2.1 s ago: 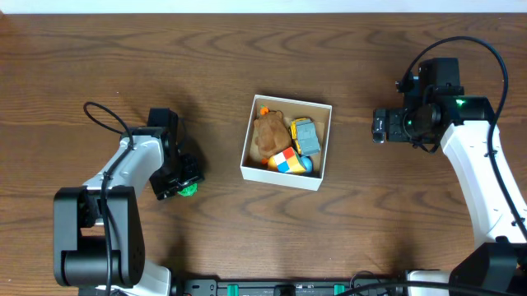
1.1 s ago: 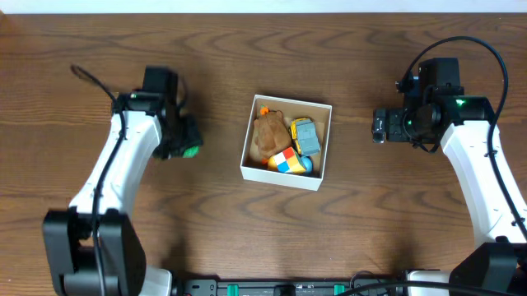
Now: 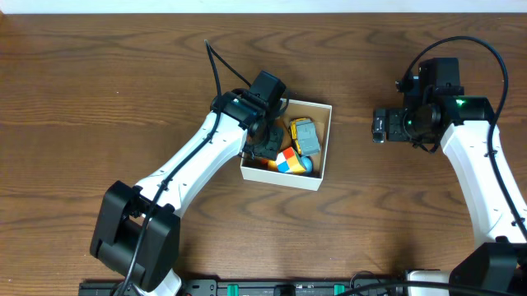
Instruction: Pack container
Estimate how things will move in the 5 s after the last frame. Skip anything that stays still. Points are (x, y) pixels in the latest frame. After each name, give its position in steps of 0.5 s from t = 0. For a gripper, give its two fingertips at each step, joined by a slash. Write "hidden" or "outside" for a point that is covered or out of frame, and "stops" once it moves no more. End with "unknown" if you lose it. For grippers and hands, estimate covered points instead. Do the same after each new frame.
robot's left gripper: (257, 145)/(276, 151) (245, 135)/(282, 146) (163, 115)/(207, 110) (148, 121)/(189, 109) (148, 121)/(189, 109) (146, 116)/(188, 108) (143, 113)/(186, 108) (133, 155)/(180, 152) (137, 188)/(182, 183) stops
robot's right gripper: (374, 128)/(414, 130) (375, 128)/(414, 130) (380, 130)/(385, 129) (340, 133)/(347, 131) (318, 106)/(325, 104) (335, 98)/(371, 92) (380, 88)/(423, 87) (397, 121)/(443, 124) (393, 157)/(437, 161) stops

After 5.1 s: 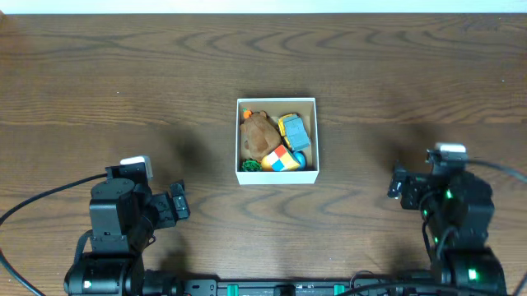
robot's left gripper: (137, 188)/(182, 183) (137, 188)/(182, 183) (137, 188)/(182, 183) (137, 188)/(182, 183) (137, 188)/(182, 183) (127, 201)/(173, 194) (129, 182)/(171, 174) (127, 169)/(171, 164) stops

